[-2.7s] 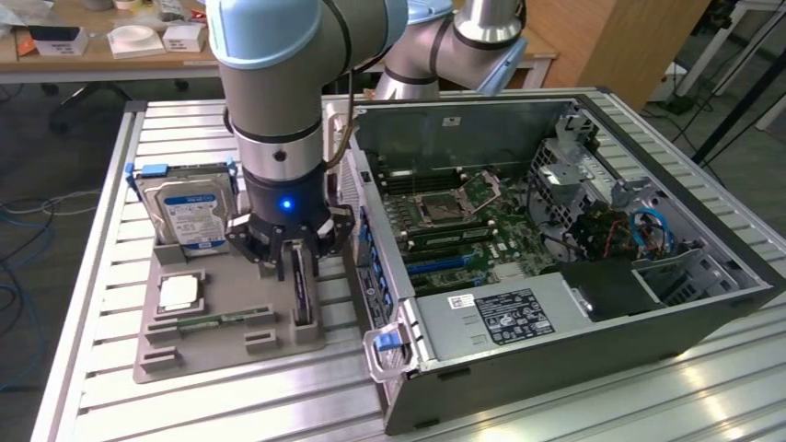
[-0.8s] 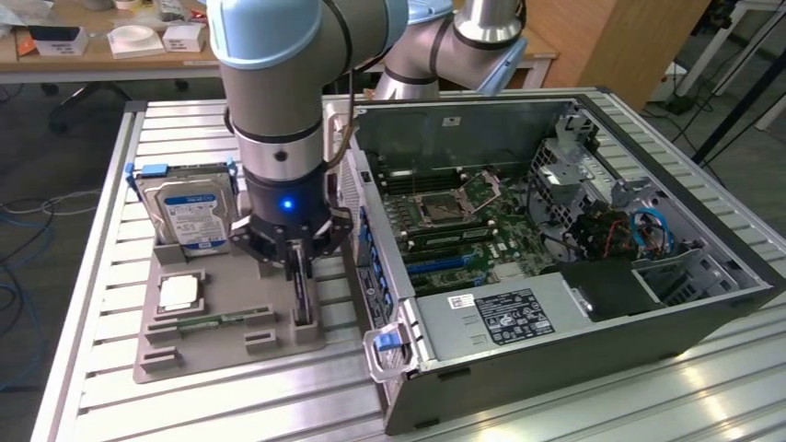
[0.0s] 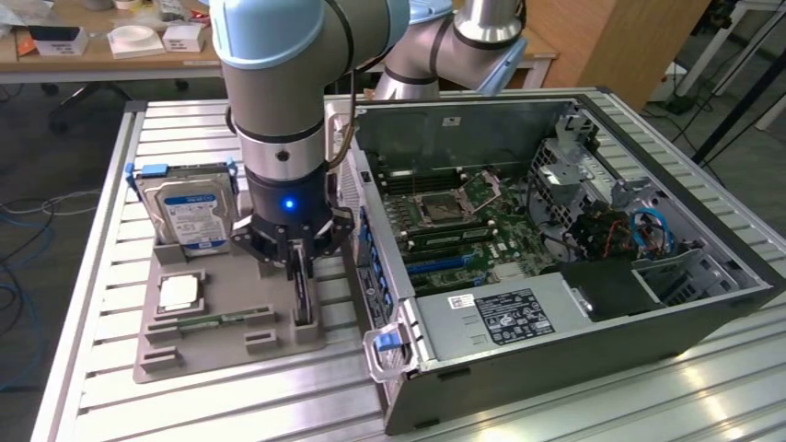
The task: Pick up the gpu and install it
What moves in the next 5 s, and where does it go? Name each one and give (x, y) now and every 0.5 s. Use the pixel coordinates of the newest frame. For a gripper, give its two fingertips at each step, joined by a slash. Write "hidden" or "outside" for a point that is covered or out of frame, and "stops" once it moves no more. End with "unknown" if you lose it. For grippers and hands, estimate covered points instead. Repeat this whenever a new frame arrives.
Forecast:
graphics card: (298, 275) (299, 275) (300, 275) (301, 275) (301, 275) (301, 275) (301, 275) (301, 272) (301, 267) (300, 261) (299, 259)
gripper: (309, 274)/(292, 276) (308, 274)/(294, 276) (308, 274)/(294, 276) (308, 274)/(294, 276) (308, 274)/(294, 276) (308, 274)/(294, 276) (308, 274)/(294, 275) (308, 271)/(294, 272) (307, 266)/(293, 267) (307, 259)/(293, 261) (306, 254)/(292, 256)

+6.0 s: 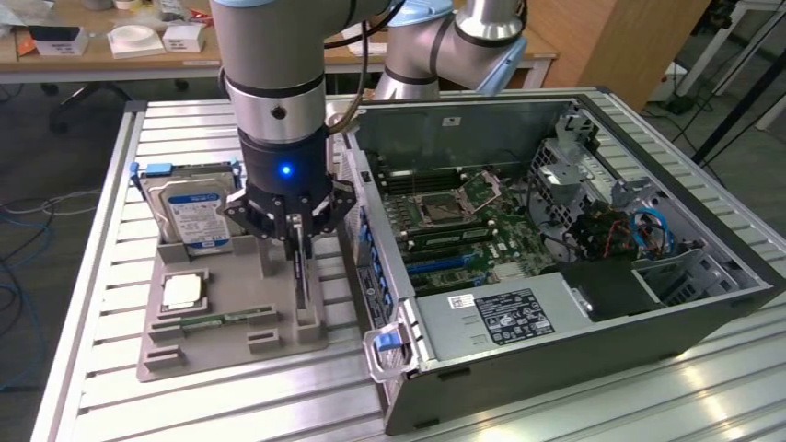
graphics card: (298, 255) (298, 254) (298, 253) (298, 239) (296, 226) (295, 214) (294, 206) (293, 200) (293, 197) (293, 192) (292, 179)
gripper: (306, 254)/(292, 256) (306, 254)/(292, 256) (306, 251)/(292, 252) (305, 238)/(290, 240) (304, 223)/(289, 225) (303, 210)/(287, 211) (303, 199)/(286, 200) (303, 197)/(286, 199) (302, 197)/(286, 198) (302, 187)/(285, 188) (301, 174)/(283, 175)

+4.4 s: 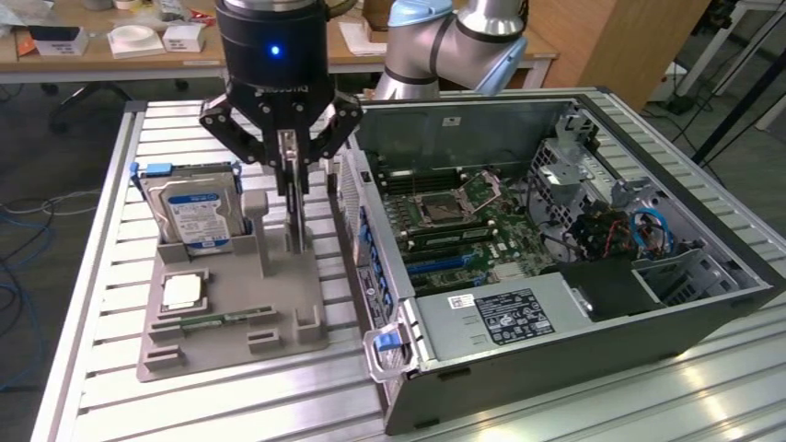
graphics card: (293, 194) (292, 182) (291, 173) (291, 169) (292, 169) (292, 169) (304, 168) (319, 166) (336, 164) (347, 163) (357, 162)
gripper: (302, 189)/(285, 191) (301, 177)/(284, 178) (300, 165)/(282, 166) (300, 165)/(282, 166) (300, 165)/(282, 166) (301, 165)/(283, 166) (310, 164)/(292, 165) (327, 162)/(309, 164) (343, 161)/(326, 162) (355, 160)/(338, 161) (365, 159)/(348, 160)

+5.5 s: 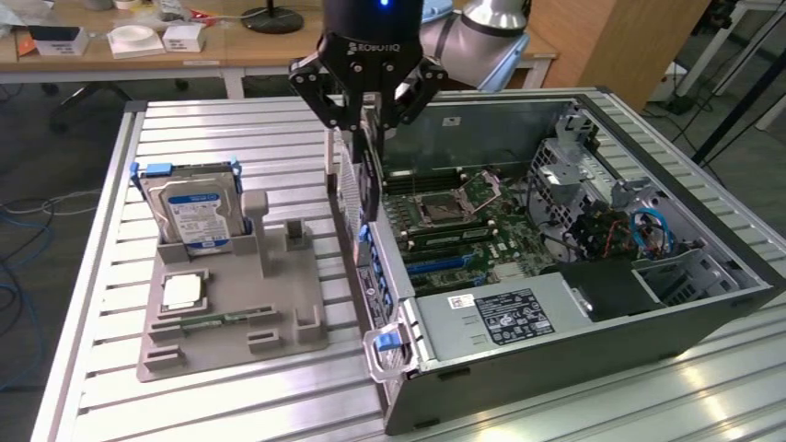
graphics card: (367, 161) (375, 161) (383, 161) (391, 161) (397, 161) (403, 160) (410, 159) (419, 158) (429, 157) (439, 157) (451, 155)
gripper: (373, 158)/(357, 159) (382, 157)/(365, 158) (389, 157)/(373, 158) (395, 156)/(379, 157) (400, 156)/(384, 157) (406, 155)/(391, 156) (413, 154)/(397, 155) (422, 154)/(407, 154) (432, 153)/(417, 153) (442, 152)/(427, 153) (454, 150)/(439, 151)

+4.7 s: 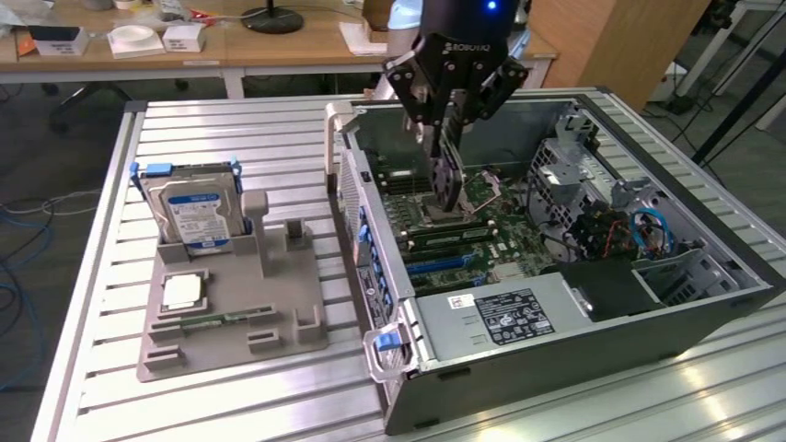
graphics card: (443, 156) (456, 155) (467, 155) (478, 154) (488, 153) (497, 152) (504, 152) (510, 151) (515, 151) stops
gripper: (447, 151)/(432, 152) (459, 150)/(444, 151) (471, 149)/(456, 150) (483, 148)/(469, 149) (494, 147)/(480, 148) (503, 146)/(489, 147) (512, 145)/(499, 146) (519, 144)/(506, 145) (524, 144)/(510, 145) stops

